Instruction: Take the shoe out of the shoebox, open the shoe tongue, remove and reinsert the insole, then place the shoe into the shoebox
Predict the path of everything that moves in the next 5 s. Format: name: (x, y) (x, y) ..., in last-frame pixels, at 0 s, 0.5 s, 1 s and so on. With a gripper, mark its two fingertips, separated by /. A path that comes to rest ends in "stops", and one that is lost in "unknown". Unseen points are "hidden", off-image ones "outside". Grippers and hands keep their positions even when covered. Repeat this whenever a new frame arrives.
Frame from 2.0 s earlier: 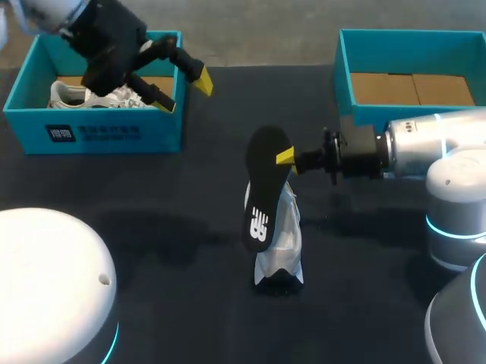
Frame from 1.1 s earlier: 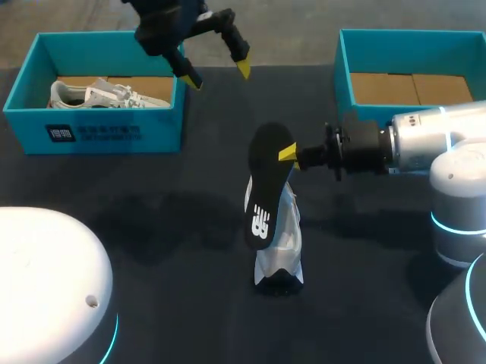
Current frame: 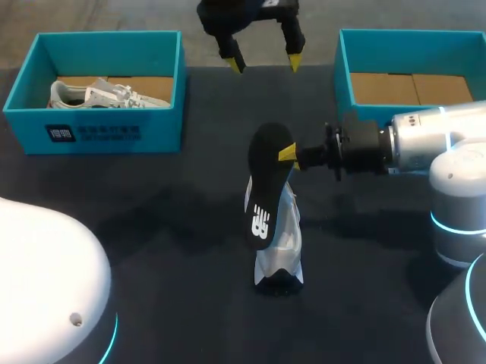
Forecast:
robot's left gripper: (293, 67)/(244, 70) (279, 58)/(236, 76) (259, 60)/(228, 87) (234, 65)/(225, 98) (216, 67)/(222, 99) (216, 66)/(221, 98) (211, 81)/(215, 112) (199, 101)/(207, 129) (207, 123)/(215, 148) (225, 129)/(233, 154) (245, 140)/(248, 154)

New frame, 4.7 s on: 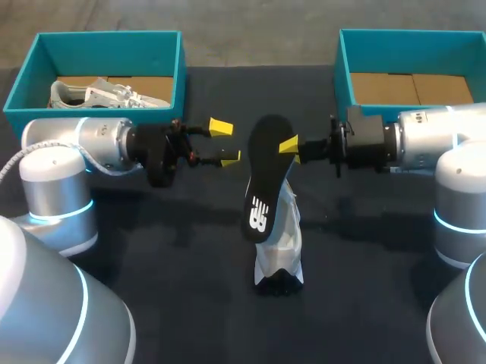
black insole with white logo: (267, 176) (267, 176) (267, 176) (267, 176) (267, 176) (268, 175) (269, 175) (263, 182) (253, 197) (243, 219) (235, 246)
robot's left gripper: (232, 130)/(239, 154) (250, 142)/(253, 154) (259, 143)/(260, 152) (262, 143)/(264, 153) (264, 147)/(264, 153) (265, 150)/(265, 151) (266, 149)/(267, 151) (262, 153)/(262, 154) (254, 167)/(254, 169) (244, 192)/(244, 194) (239, 214)/(239, 216)
robot's right gripper: (280, 150)/(280, 151) (280, 150)/(280, 151) (280, 150)/(280, 151) (280, 150)/(280, 151) (280, 150)/(280, 151) (280, 150)/(280, 151) (279, 144)/(283, 161) (300, 144)/(309, 178) (328, 171)/(339, 203) (335, 192)/(351, 222) (342, 210)/(359, 241)

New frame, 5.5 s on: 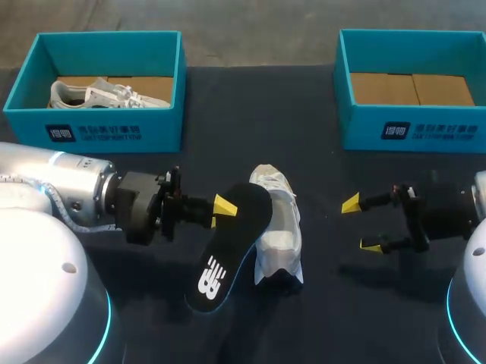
black insole with white logo: (230, 243) (236, 262) (234, 269) (242, 269) (250, 266) (253, 262) (254, 261) (255, 260) (256, 259) (259, 256) (262, 252)
robot's left gripper: (235, 213)/(235, 215) (241, 231)/(241, 233) (235, 241)/(235, 244) (246, 247)/(246, 250) (256, 248)/(256, 251) (259, 245)/(259, 248) (261, 246)/(260, 249) (260, 247)/(260, 249) (262, 245)/(262, 248) (265, 243)/(265, 246) (266, 241)/(266, 243)
robot's right gripper: (343, 211)/(360, 242) (341, 214)/(359, 245) (339, 223)/(359, 254) (338, 228)/(358, 260) (335, 227)/(354, 260) (317, 229)/(337, 262) (314, 241)/(332, 274) (316, 236)/(333, 269) stops

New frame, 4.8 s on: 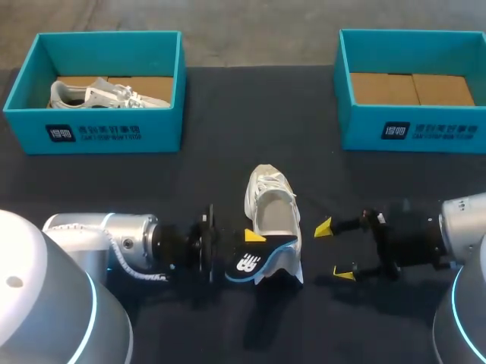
black insole with white logo: (260, 254) (265, 249) (269, 245) (272, 244) (273, 246) (274, 247) (274, 248) (274, 247) (275, 239) (275, 238) (278, 236)
robot's left gripper: (265, 241)/(265, 244) (269, 238)/(268, 241) (270, 236)/(270, 239) (271, 236)/(271, 238) (274, 233)/(274, 235) (273, 226)/(272, 241) (271, 231)/(270, 246) (268, 236)/(268, 250) (269, 242)/(269, 244) (270, 240)/(270, 242) (273, 236)/(273, 238)

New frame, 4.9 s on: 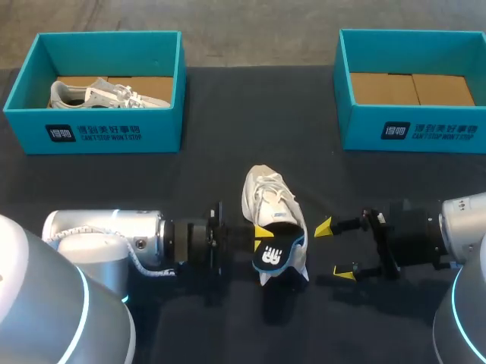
black insole with white logo: (278, 236) (279, 237) (280, 237) (280, 236) (281, 234) (281, 235) (281, 236) (281, 231) stops
robot's left gripper: (272, 236)/(272, 238) (276, 239)/(276, 241) (274, 241)/(274, 243) (276, 236)/(276, 238) (274, 235)/(274, 236) (273, 228)/(273, 245) (276, 233)/(276, 248) (277, 243)/(277, 244) (278, 240)/(277, 241) (277, 237)/(277, 238) (280, 231)/(279, 243)

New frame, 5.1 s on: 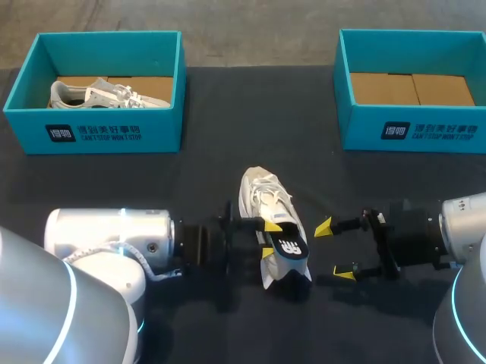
robot's left gripper: (280, 230)/(279, 245) (281, 237)/(280, 245) (281, 240)/(281, 242) (280, 239)/(280, 240) (281, 237)/(281, 238) (282, 229)/(280, 244) (284, 234)/(282, 247) (282, 240)/(282, 241) (277, 238)/(277, 239) (282, 233)/(280, 243) (280, 239)/(280, 240)

